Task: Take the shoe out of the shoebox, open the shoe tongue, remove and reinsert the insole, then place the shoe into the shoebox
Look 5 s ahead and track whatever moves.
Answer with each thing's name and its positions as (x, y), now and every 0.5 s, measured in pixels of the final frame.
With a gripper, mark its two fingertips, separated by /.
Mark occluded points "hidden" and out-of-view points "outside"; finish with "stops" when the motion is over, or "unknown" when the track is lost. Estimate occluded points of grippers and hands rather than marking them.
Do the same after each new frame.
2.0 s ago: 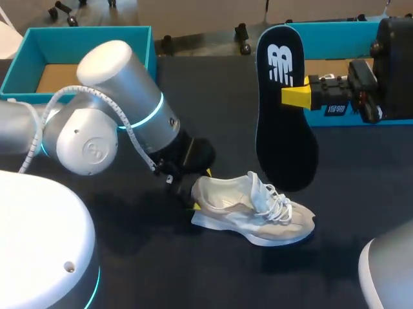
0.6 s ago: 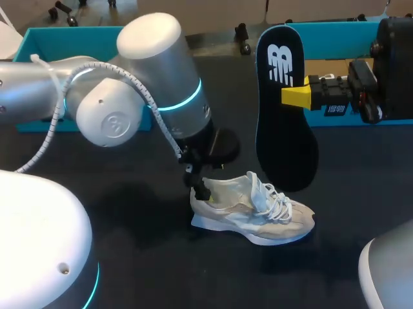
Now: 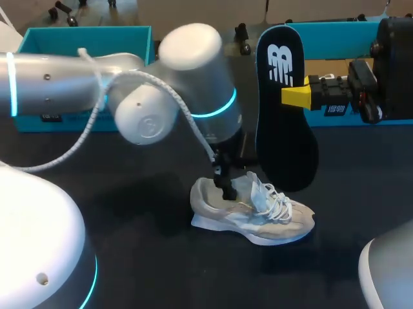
white and beige sneaker: (251, 211) (251, 211) (252, 210) (247, 205) (233, 202) (222, 203) (211, 213) (209, 224) (210, 229) (214, 230) (217, 230)
robot's left gripper: (239, 170)/(234, 200) (244, 178)/(241, 196) (243, 189)/(243, 190) (241, 183)/(240, 184) (234, 177)/(232, 179) (227, 180)/(225, 182) (220, 189)/(218, 189) (217, 204)/(215, 204) (220, 211)/(218, 211) (230, 213)/(228, 212) (246, 209)/(230, 210)

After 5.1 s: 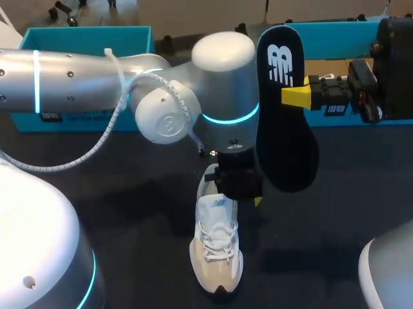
black and blue insole: (285, 111) (285, 111) (285, 111) (285, 111) (285, 111) (292, 108) (314, 94) (309, 88) (313, 100) (309, 100) (303, 96)
robot's left gripper: (252, 204)/(231, 207) (263, 164)/(228, 179) (252, 134)/(222, 157) (248, 126)/(225, 154) (244, 105)/(233, 136) (244, 101)/(236, 133) (244, 101)/(236, 132) (244, 101)/(236, 132) (244, 101)/(236, 132) (246, 100)/(239, 132) (250, 92)/(247, 122)
robot's right gripper: (281, 95)/(281, 95) (281, 95)/(281, 95) (281, 95)/(281, 95) (281, 95)/(281, 95) (281, 95)/(281, 95) (290, 88)/(290, 88) (312, 69)/(312, 69) (306, 63)/(306, 63) (314, 72)/(314, 73) (308, 71)/(308, 72) (296, 70)/(296, 70)

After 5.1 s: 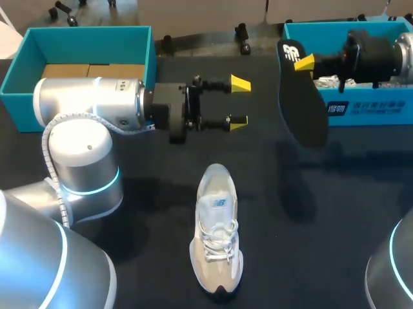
black and blue insole: (301, 95) (299, 93) (299, 93) (300, 93) (301, 91) (301, 90) (284, 96) (263, 105) (256, 102) (250, 99) (244, 88)
robot's left gripper: (250, 89)/(247, 119) (258, 89)/(253, 118) (280, 80)/(275, 109) (296, 88)/(293, 102) (301, 89)/(299, 97) (300, 92)/(300, 94) (291, 93)/(290, 95) (259, 101)/(259, 103) (247, 99)/(246, 102) (247, 95)/(247, 98) (242, 83)/(242, 86)
robot's right gripper: (294, 69)/(294, 69) (292, 66)/(292, 67) (292, 66)/(292, 67) (292, 66)/(292, 67) (292, 66)/(292, 67) (292, 66)/(292, 67) (291, 62)/(291, 78) (299, 69)/(298, 96) stops

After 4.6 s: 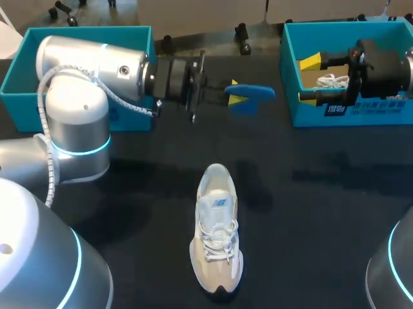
black and blue insole: (249, 98) (243, 86) (238, 87) (235, 92) (233, 109) (234, 119) (236, 127) stops
robot's left gripper: (247, 95)/(247, 98) (242, 83)/(241, 85) (237, 82)/(237, 83) (235, 83)/(235, 83) (233, 95)/(233, 94) (232, 110)/(233, 108) (235, 113)/(235, 111) stops
robot's right gripper: (300, 69)/(298, 96) (300, 69)/(298, 96) (299, 69)/(298, 96) (299, 69)/(298, 96) (300, 69)/(298, 96) (300, 69)/(298, 96) (291, 77)/(298, 103) (270, 63)/(289, 90) (267, 63)/(291, 87) (246, 59)/(280, 76) (234, 66)/(272, 79)

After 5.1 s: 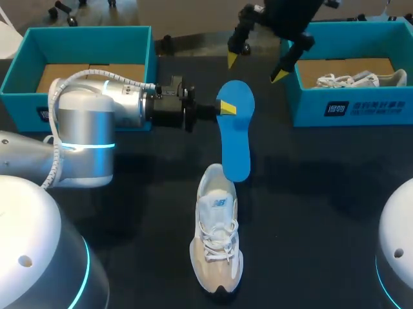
black and blue insole: (236, 128) (236, 128) (236, 128) (236, 128) (236, 128) (236, 128) (236, 128) (234, 121) (229, 110) (222, 97) (220, 85)
robot's left gripper: (235, 113)/(235, 111) (235, 113)/(235, 111) (235, 113)/(235, 111) (235, 113)/(235, 111) (235, 113)/(235, 111) (235, 113)/(235, 111) (235, 113)/(235, 111) (235, 111)/(235, 109) (226, 96)/(226, 95) (221, 89)/(221, 89) (219, 86)/(218, 87)
robot's right gripper: (231, 67)/(269, 80) (209, 69)/(250, 79) (192, 78)/(234, 85) (186, 81)/(229, 88) (208, 69)/(248, 86) (237, 71)/(268, 96) (251, 76)/(272, 106) (255, 78)/(269, 112) (256, 79)/(269, 113) (259, 76)/(271, 109) (264, 73)/(272, 105)

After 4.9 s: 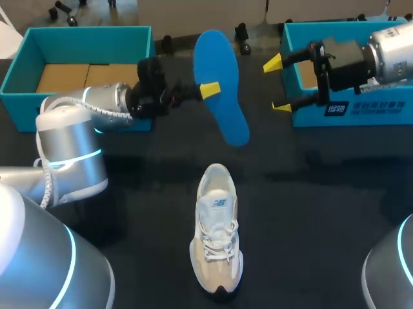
black and blue insole: (221, 87) (217, 79) (204, 77) (201, 79) (203, 83) (207, 87) (210, 90) (210, 90) (212, 92) (215, 93) (218, 93)
robot's left gripper: (219, 85)/(219, 86) (217, 86)/(217, 88) (205, 76)/(205, 78) (201, 79)/(201, 81) (201, 82)/(201, 84) (206, 83)/(207, 85) (208, 89)/(208, 91) (208, 89)/(208, 91) (209, 91)/(209, 93) (215, 93)/(215, 95) (216, 93)/(216, 95)
robot's right gripper: (264, 72)/(272, 104) (264, 74)/(272, 106) (264, 74)/(272, 106) (264, 74)/(272, 105) (264, 74)/(272, 106) (264, 74)/(272, 106) (264, 74)/(272, 106) (250, 75)/(259, 105) (233, 82)/(242, 107) (224, 94)/(232, 111) (220, 102)/(226, 112)

